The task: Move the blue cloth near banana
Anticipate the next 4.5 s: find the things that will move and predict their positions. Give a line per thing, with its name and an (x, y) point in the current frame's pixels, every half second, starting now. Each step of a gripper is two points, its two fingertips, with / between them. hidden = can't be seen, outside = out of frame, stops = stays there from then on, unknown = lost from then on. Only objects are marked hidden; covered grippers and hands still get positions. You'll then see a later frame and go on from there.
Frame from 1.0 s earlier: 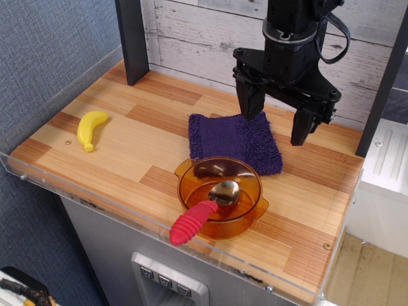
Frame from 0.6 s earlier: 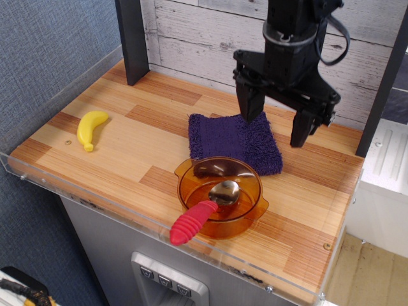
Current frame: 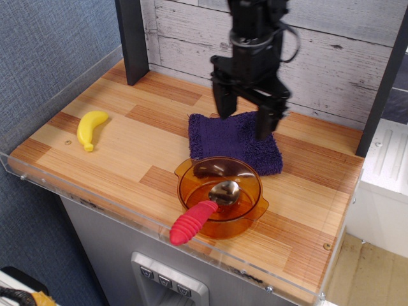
dark blue cloth: (233, 144) (233, 144) (232, 144) (220, 137) (197, 127) (166, 117) (157, 111) (155, 110) stops
black robot gripper: (225, 117)/(262, 139) (219, 125)/(247, 149) (213, 132)/(238, 155) (197, 128)/(229, 145) (171, 120)/(208, 131) (140, 116)/(179, 121) (130, 112)/(171, 113) (126, 106)/(168, 108) (120, 84)/(164, 86) (109, 92)/(155, 98)

